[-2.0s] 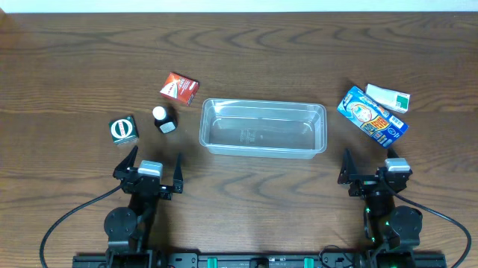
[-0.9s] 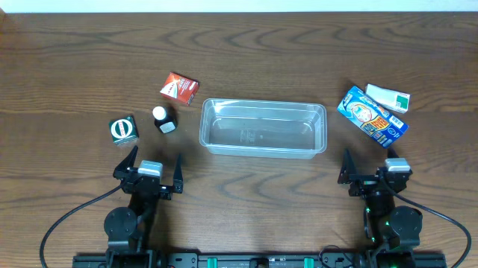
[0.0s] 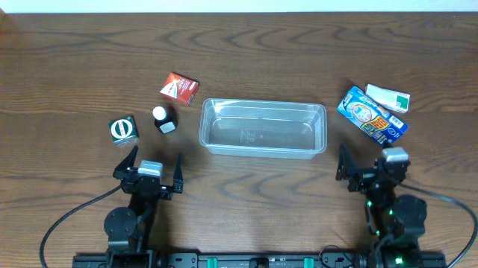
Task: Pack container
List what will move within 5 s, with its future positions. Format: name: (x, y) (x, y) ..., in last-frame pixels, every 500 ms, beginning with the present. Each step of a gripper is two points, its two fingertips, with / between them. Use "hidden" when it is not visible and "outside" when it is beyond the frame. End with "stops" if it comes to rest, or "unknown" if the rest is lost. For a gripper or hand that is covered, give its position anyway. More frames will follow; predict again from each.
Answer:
blue printed box: (373, 116) (373, 116) (373, 116) (372, 116) (372, 117) (372, 118) (369, 114) (360, 93) (350, 72) (287, 86) (276, 111)
robot's right gripper: (343, 143)/(383, 140) (370, 74)/(415, 72) (357, 85)/(394, 70) (349, 103)/(381, 92) (360, 118)/(385, 111) (369, 117)/(389, 113) (372, 121)/(379, 119) (377, 117)/(378, 117) (366, 73)/(366, 73) (284, 91)/(284, 90) (280, 109)/(280, 109)

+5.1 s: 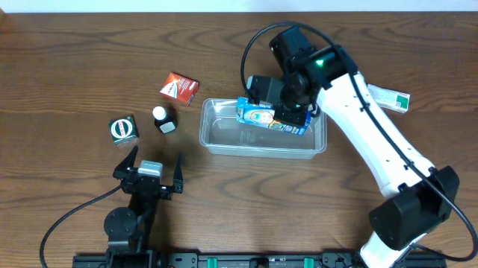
blue printed box: (273, 116) (284, 118) (279, 117) (276, 124) (274, 131) stops
robot's right gripper: (280, 112)/(280, 112) (289, 115)/(290, 112) (281, 109)/(283, 105) (281, 115)/(284, 107) (280, 119)/(284, 108) (261, 117)/(278, 87) (215, 130)/(226, 101) (218, 122)/(225, 118) (221, 128)/(221, 128) (229, 123)/(229, 123) (233, 128)/(233, 128)

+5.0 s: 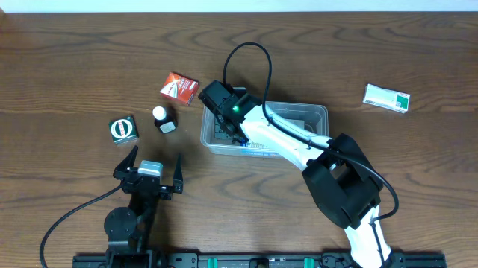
blue printed box: (273, 135) (273, 135) (278, 135) (283, 135) (287, 136) stops
robot's right gripper: (233, 128)/(233, 128) (239, 128)/(239, 128) (239, 127)/(243, 127) (233, 127)/(249, 127) (228, 126)/(253, 126) (230, 129)/(256, 128) (238, 95)/(277, 94) (363, 65)/(400, 84) (383, 79)/(407, 106) (378, 73)/(391, 102) (377, 81)/(389, 109)

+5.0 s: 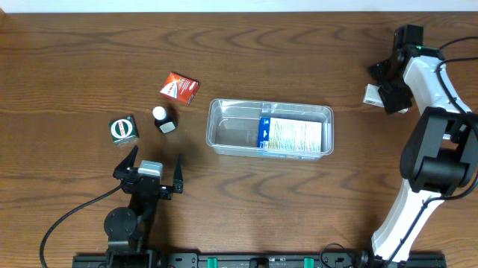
white and green box: (387, 98) (387, 99) (389, 104) (387, 103) (369, 101) (341, 102) (312, 104) (300, 106) (301, 110) (295, 122) (290, 134)
robot's right gripper: (377, 80)/(389, 109) (384, 91)/(395, 119) (386, 100)/(396, 113) (381, 100)/(393, 109) (382, 77)/(393, 84) (334, 76)/(349, 78) (295, 105)/(310, 102) (292, 108)/(305, 105) (295, 104)/(306, 107) (283, 113)/(295, 122) (289, 124)/(296, 137)

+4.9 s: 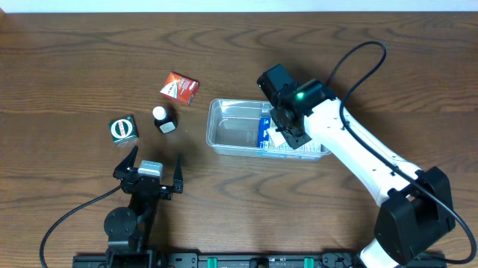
white and green box: (291, 132) (289, 147) (291, 147) (294, 147) hidden hidden hidden hidden hidden hidden (304, 147)
robot's right gripper: (288, 123)/(295, 135) (297, 132)/(301, 149) (269, 98)/(285, 112) (257, 126)/(272, 125) (241, 137)/(253, 135) (245, 143)/(256, 142) (249, 143)/(261, 141) (252, 142)/(269, 140) (249, 144)/(275, 141) (246, 144)/(279, 140) (238, 117)/(274, 109)

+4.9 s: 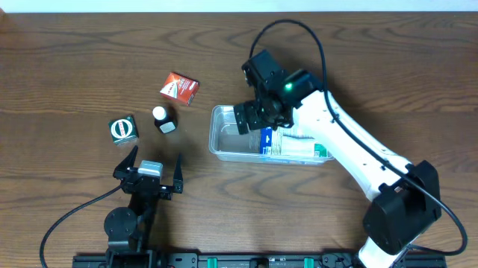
robot's left gripper: (139, 147)/(178, 154) (139, 147)/(178, 154) (139, 147)/(178, 154) (139, 147)/(178, 154) (135, 148)/(174, 152) (117, 133)/(156, 129) (125, 128)/(162, 125) (138, 97)/(173, 98) (141, 55)/(177, 64) (153, 69)/(185, 76) (156, 42)/(190, 51)
robot's right gripper: (241, 122)/(276, 115) (255, 100)/(292, 97) (348, 77)/(384, 92) (372, 76)/(406, 95) stops

